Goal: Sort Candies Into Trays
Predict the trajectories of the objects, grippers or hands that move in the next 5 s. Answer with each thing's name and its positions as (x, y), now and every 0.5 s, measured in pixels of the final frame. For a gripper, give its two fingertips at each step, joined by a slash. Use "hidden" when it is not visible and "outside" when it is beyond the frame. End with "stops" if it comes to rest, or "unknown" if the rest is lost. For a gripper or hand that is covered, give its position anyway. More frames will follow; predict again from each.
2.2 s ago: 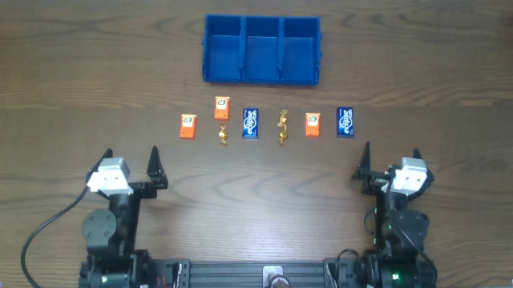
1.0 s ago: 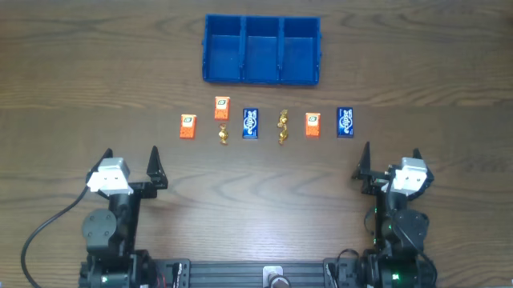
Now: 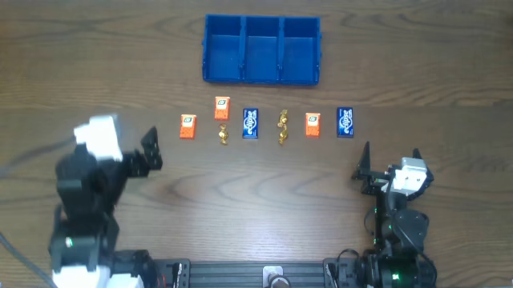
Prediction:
orange tic tac box: (188, 126) hidden hidden hidden hidden (188, 126) (189, 127) hidden hidden hidden (220, 54)
robot's left gripper: (116, 124)/(160, 126) (172, 114)/(207, 118) (177, 120)/(210, 124) (176, 118)/(210, 123) (179, 117)/(211, 123) (183, 117)/(210, 119) (193, 117)/(204, 118) (211, 51)/(224, 52) (228, 27)/(240, 28) (216, 23)/(229, 24) (215, 25)/(238, 26)

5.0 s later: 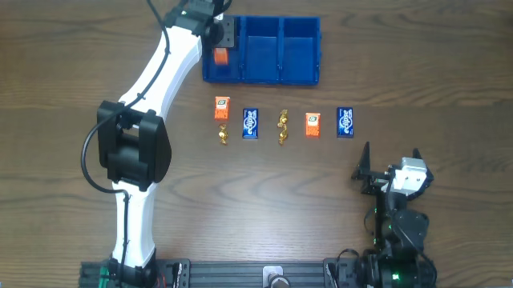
orange tic tac box: (222, 108) (222, 108) (222, 108) (222, 108) (222, 109) hidden hidden (224, 58) (229, 62) stops
robot's left gripper: (215, 25)/(238, 26) (212, 52)/(249, 54) (214, 92)/(248, 92) (212, 103)/(243, 103) (219, 105)/(240, 105) (225, 106)/(237, 106) (234, 32)/(247, 33) (223, 28)/(236, 28) (206, 25)/(243, 26) (297, 82)/(334, 85) (307, 115)/(338, 115)

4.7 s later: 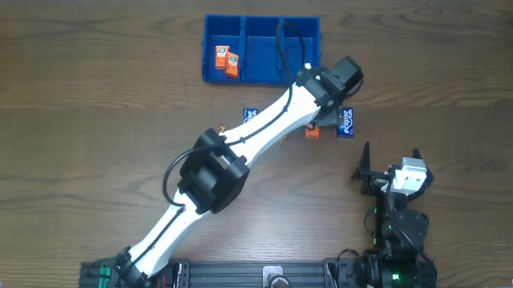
orange tic tac box: (313, 125) (313, 125) (313, 125) (313, 125) hidden (220, 41) (221, 45) (221, 55) (217, 63) stops
robot's left gripper: (304, 112)/(337, 113) (306, 117)/(337, 117) (308, 119)/(337, 120) (314, 120)/(328, 121) (313, 115)/(325, 116) (217, 4)/(232, 2) (221, 37)/(234, 36) (222, 34)/(234, 35) (205, 33)/(242, 33) outside (81, 79)/(134, 72)

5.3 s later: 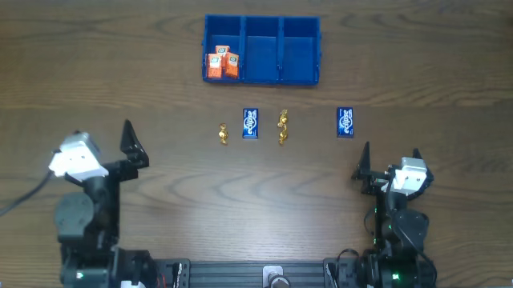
robot's left gripper: (84, 122)/(133, 116) (124, 137)/(168, 143) (128, 142)/(171, 149) stops
robot's right gripper: (369, 143)/(413, 148) (369, 143)/(413, 148) (369, 143)/(413, 148) (369, 143)/(413, 148) (366, 129)/(414, 130) (346, 94)/(387, 94) (327, 117)/(362, 118) (326, 121)/(360, 121) (330, 121)/(362, 121) (334, 123)/(357, 123) (341, 121)/(349, 121)

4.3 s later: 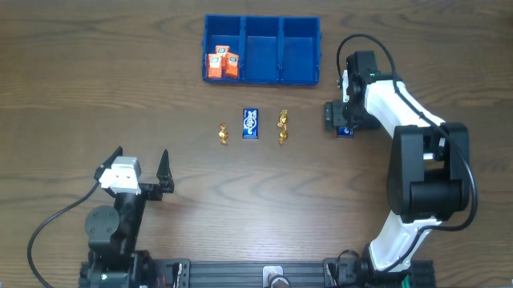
blue eclipse mint pack: (345, 122) hidden hidden hidden hidden hidden hidden hidden (263, 64) hidden hidden
robot's right gripper: (331, 123)/(360, 123) (342, 121)/(349, 121) (317, 64)/(327, 63) (266, 18)/(278, 18) (263, 41)/(274, 41) (254, 37)/(268, 37) (245, 47)/(282, 46) (242, 104)/(279, 101) (235, 126)/(269, 123) (241, 120)/(260, 120) (246, 122)/(257, 122)

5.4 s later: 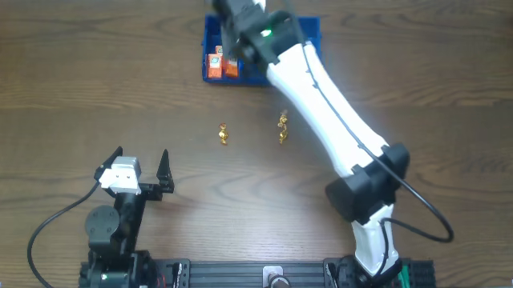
blue eclipse mint pack: hidden (262, 45) (265, 56) stops
robot's right gripper: (238, 42)/(253, 42) (255, 30)/(267, 29) (240, 34)/(277, 32) (222, 64)/(262, 56) (213, 133)/(247, 123) (207, 140)/(242, 133) (213, 135)/(237, 134) (218, 136)/(234, 135) (224, 136)/(228, 136) (258, 39)/(264, 40) (293, 40)/(298, 41)

